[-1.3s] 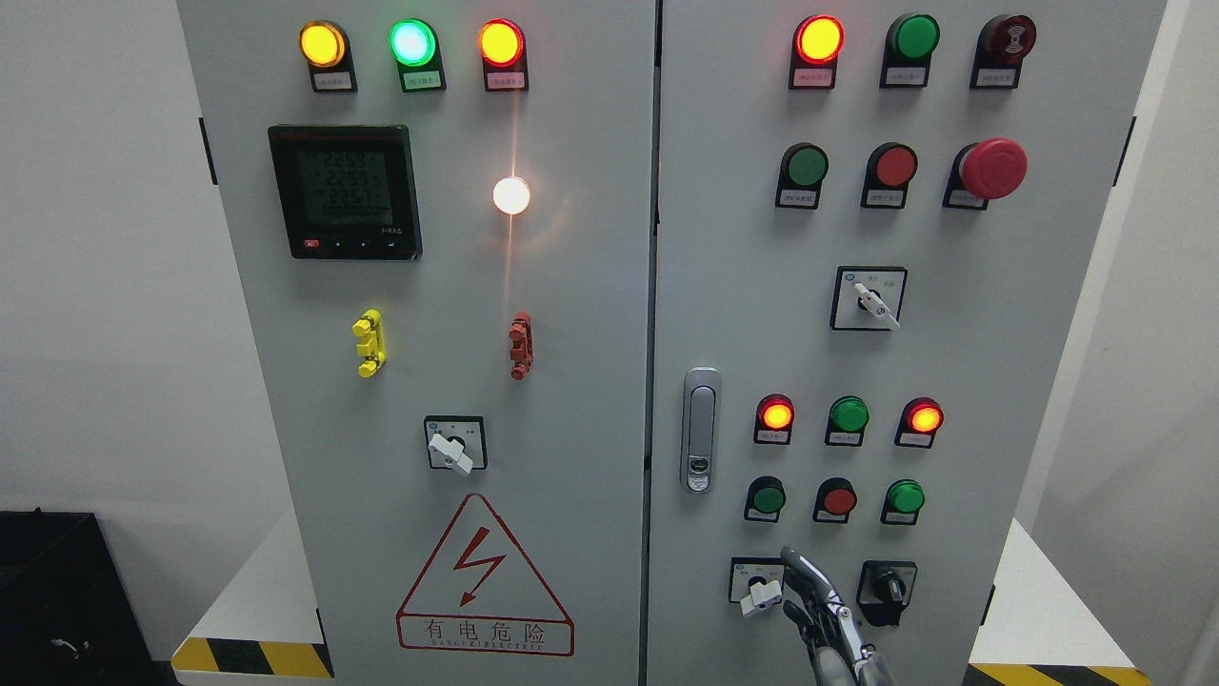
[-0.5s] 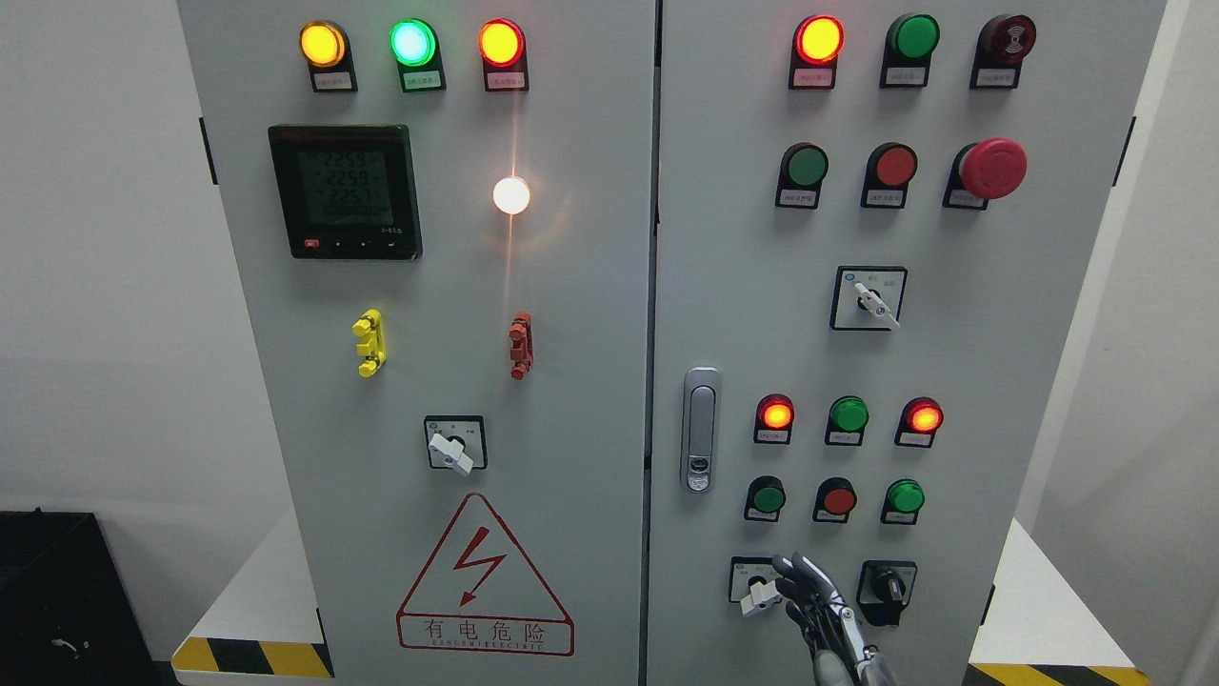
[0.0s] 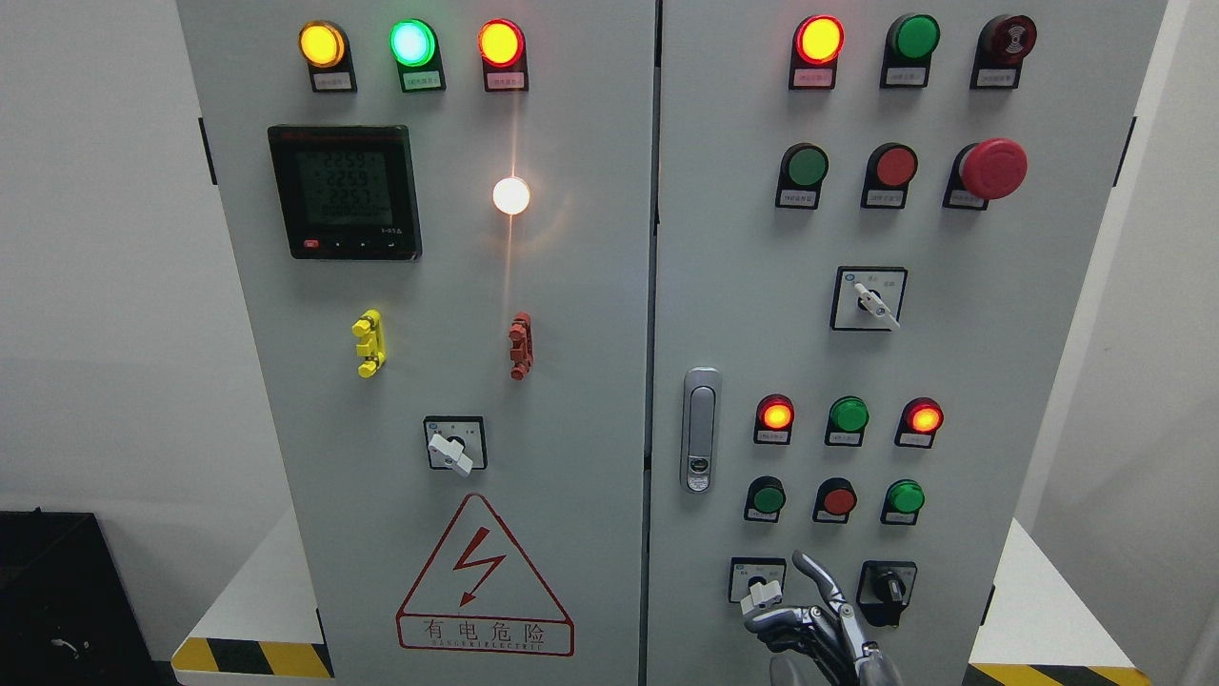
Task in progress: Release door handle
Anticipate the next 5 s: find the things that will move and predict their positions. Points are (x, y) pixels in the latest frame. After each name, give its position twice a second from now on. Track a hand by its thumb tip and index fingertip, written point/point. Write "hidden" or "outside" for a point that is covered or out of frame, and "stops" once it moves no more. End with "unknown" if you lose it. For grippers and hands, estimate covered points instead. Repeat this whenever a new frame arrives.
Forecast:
robot hand: (779, 661)/(796, 554) (763, 643)/(798, 537) (747, 624)/(800, 519) (731, 606)/(802, 501) (698, 595)/(759, 484) (677, 592)/(727, 481) (663, 588)/(703, 477) (661, 582)/(698, 473) (660, 574)/(696, 469) stops

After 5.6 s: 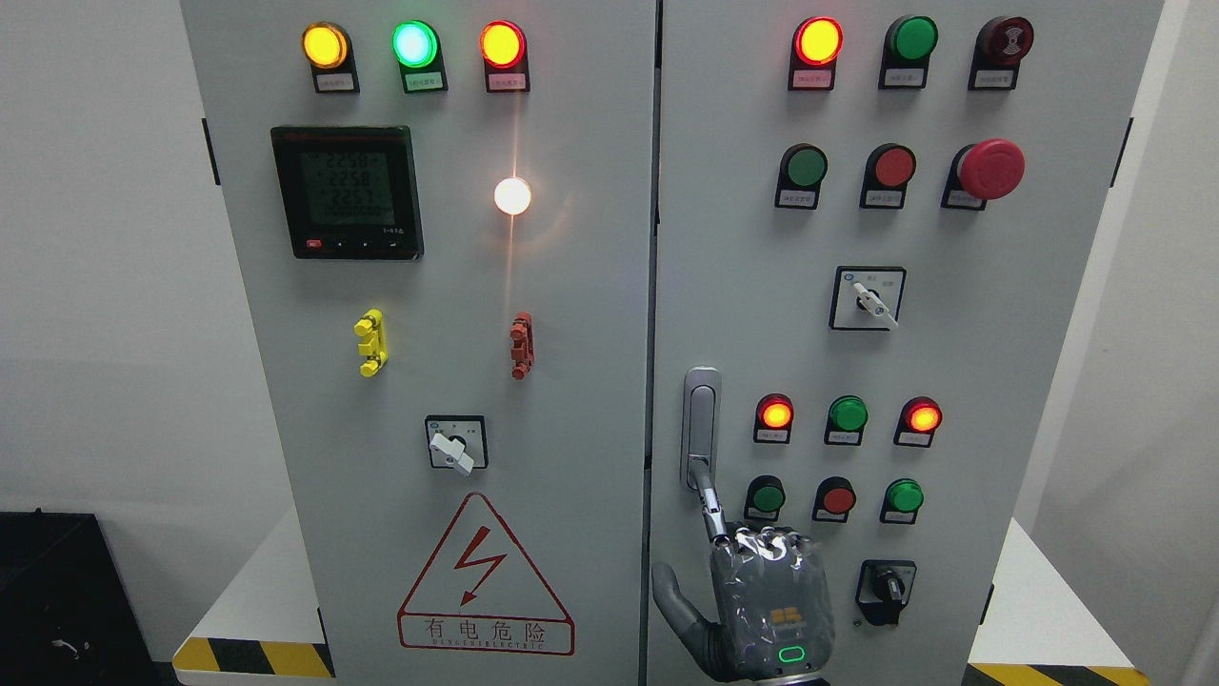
robot hand: (661, 564)/(697, 461) (663, 562)/(697, 461) (664, 567)/(698, 465) (663, 574)/(698, 469) (660, 581)/(697, 476) (659, 584)/(697, 478) (659, 584)/(697, 478) (659, 583)/(697, 478) (661, 576)/(698, 477) (665, 566)/(701, 473) (668, 575)/(705, 527)

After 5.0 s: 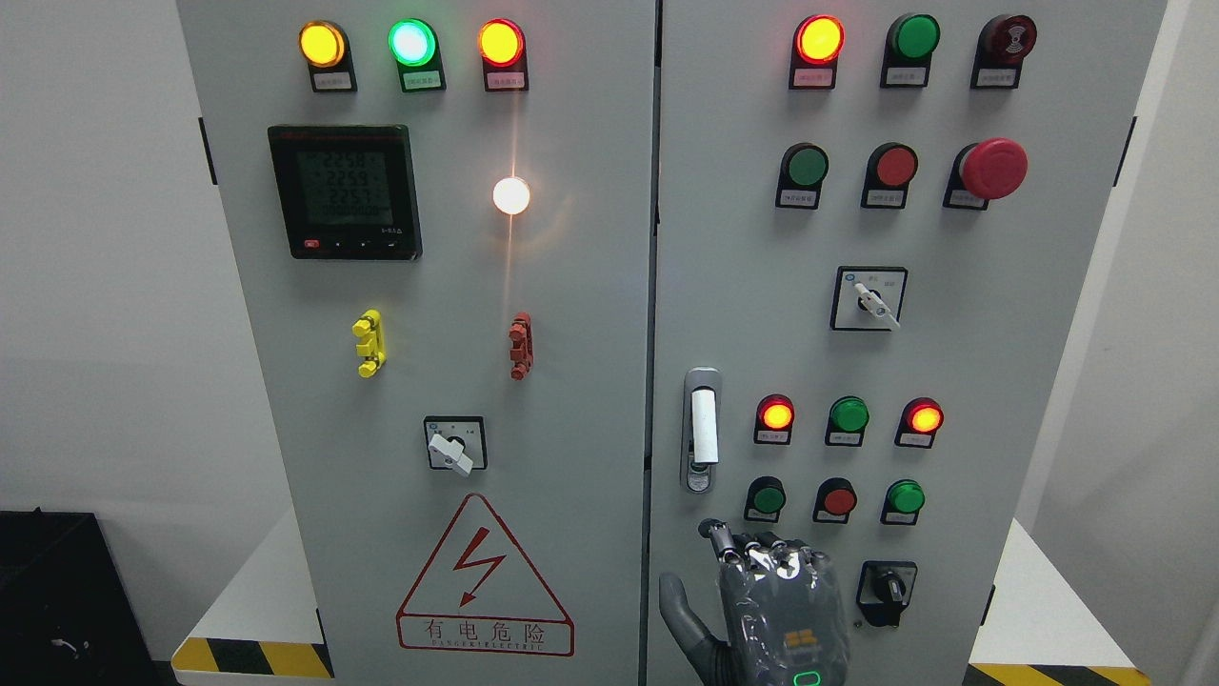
robot hand: (668, 575)/(705, 528) (672, 581)/(709, 539) (659, 593)/(712, 591) (657, 568)/(716, 574) (665, 533)/(727, 545) (667, 497)/(733, 516) (665, 472)/(732, 495) (668, 460)/(732, 486) (676, 456)/(735, 484) stops

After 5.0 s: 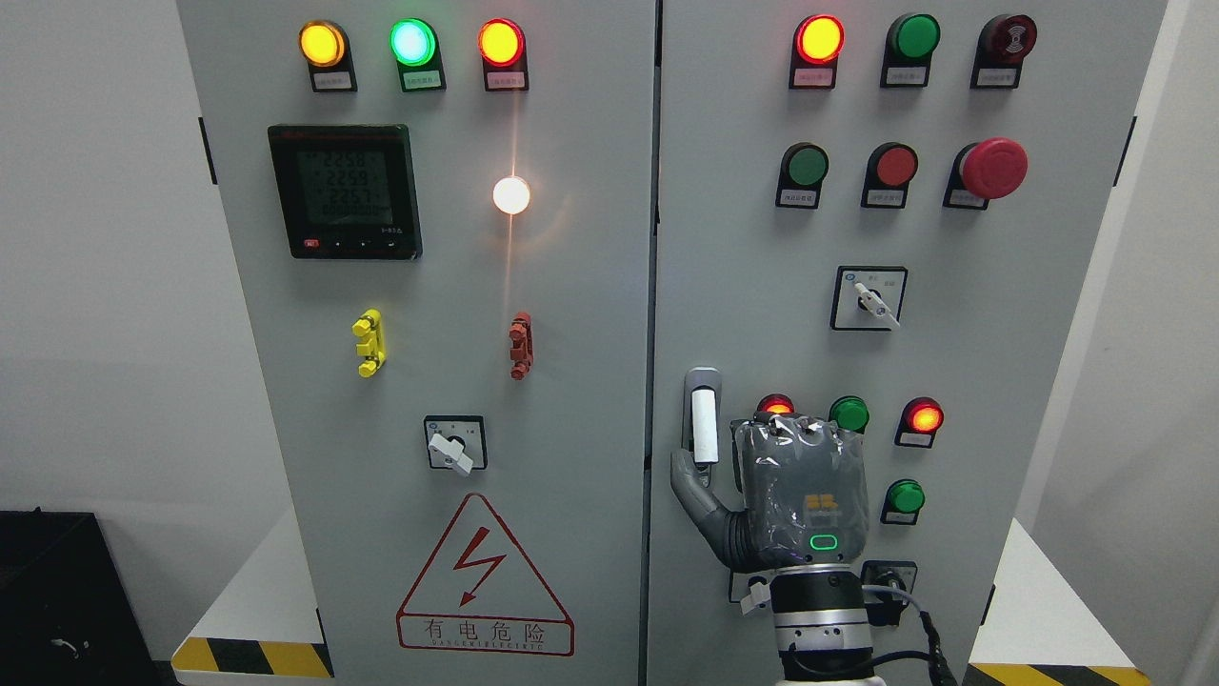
silver door handle: (703, 425) (705, 425) (707, 424) (709, 423) (710, 423) (714, 422) (718, 420) (722, 419) (725, 416) stops
robot hand: (680, 452)/(739, 484) (683, 451)/(742, 484) (687, 449)/(746, 484) (692, 448)/(749, 484) (694, 449)/(750, 484) (702, 447)/(755, 482) (712, 444)/(761, 478) (719, 442)/(767, 475) (724, 439)/(771, 471) (730, 436)/(776, 451) (736, 433)/(775, 436)

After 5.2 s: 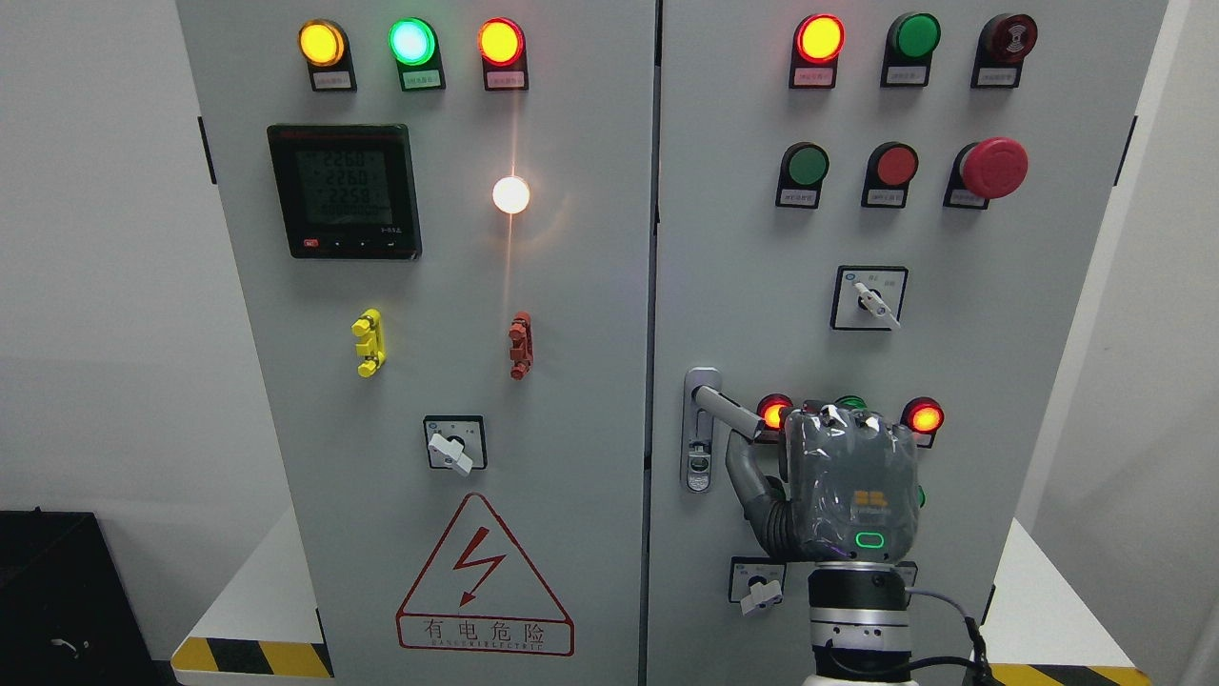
robot hand: (737, 433)/(773, 434) (740, 429)/(771, 434) (743, 426)/(771, 432) (745, 425)/(771, 431) (745, 425)/(772, 431) (742, 438)/(776, 443) (735, 465)/(781, 473) (733, 505)/(785, 507) (763, 553)/(805, 509) (813, 567)/(850, 474) (860, 566)/(917, 445)

